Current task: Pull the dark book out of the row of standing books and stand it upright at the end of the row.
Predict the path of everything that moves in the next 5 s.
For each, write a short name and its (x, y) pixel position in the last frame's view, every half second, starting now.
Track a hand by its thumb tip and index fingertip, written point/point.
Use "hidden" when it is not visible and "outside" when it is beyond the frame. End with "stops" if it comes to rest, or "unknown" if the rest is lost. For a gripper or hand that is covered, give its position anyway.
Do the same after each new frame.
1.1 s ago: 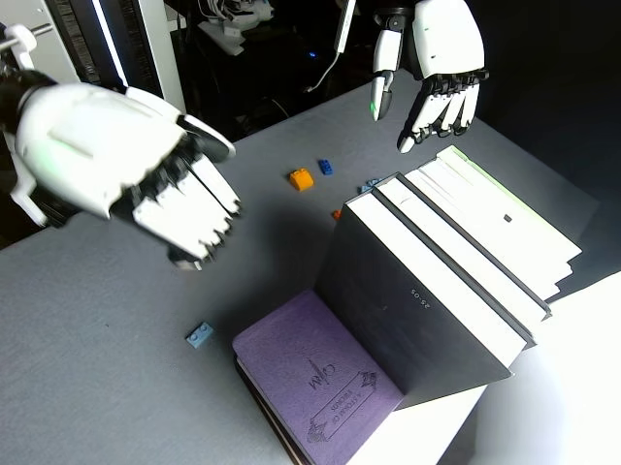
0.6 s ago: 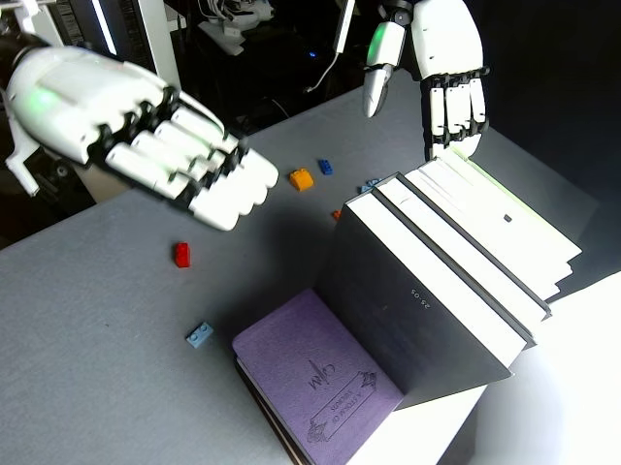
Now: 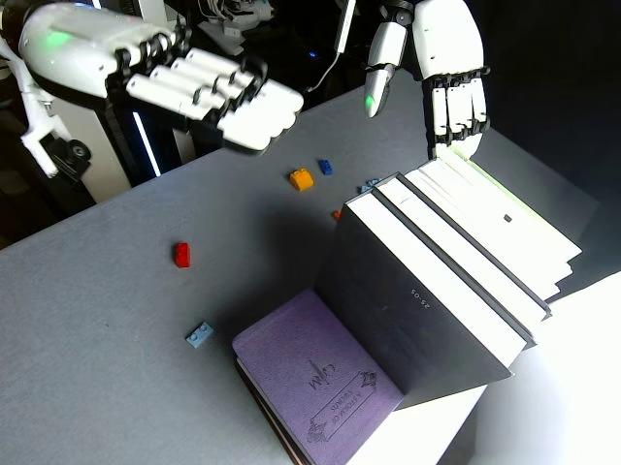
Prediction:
dark hardcover book: (414, 285) (414, 285) (414, 285) (413, 283) (408, 271) (381, 238) (357, 212) (349, 208) (342, 226) (342, 242) (343, 249)
left robot hand: (247, 85)/(298, 101) (273, 86)/(330, 155) (305, 90)/(379, 161) (337, 120)/(394, 193) (322, 114)/(377, 178) (291, 90)/(339, 147) (266, 78)/(304, 125) (253, 93)/(286, 137) (230, 125)/(263, 166) (230, 141)/(267, 181) (233, 147)/(272, 186)

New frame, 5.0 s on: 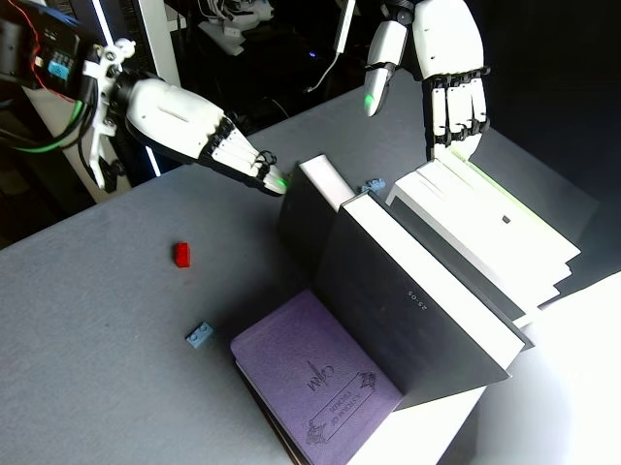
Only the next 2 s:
left robot hand: (233, 147)/(272, 186) (231, 128)/(275, 167) (229, 118)/(277, 169) (211, 130)/(229, 183) (193, 142)/(181, 197)
right robot hand: (369, 115)/(435, 163) (369, 115)/(435, 163) (369, 115)/(436, 163) (370, 116)/(426, 162) (371, 117)/(415, 161)

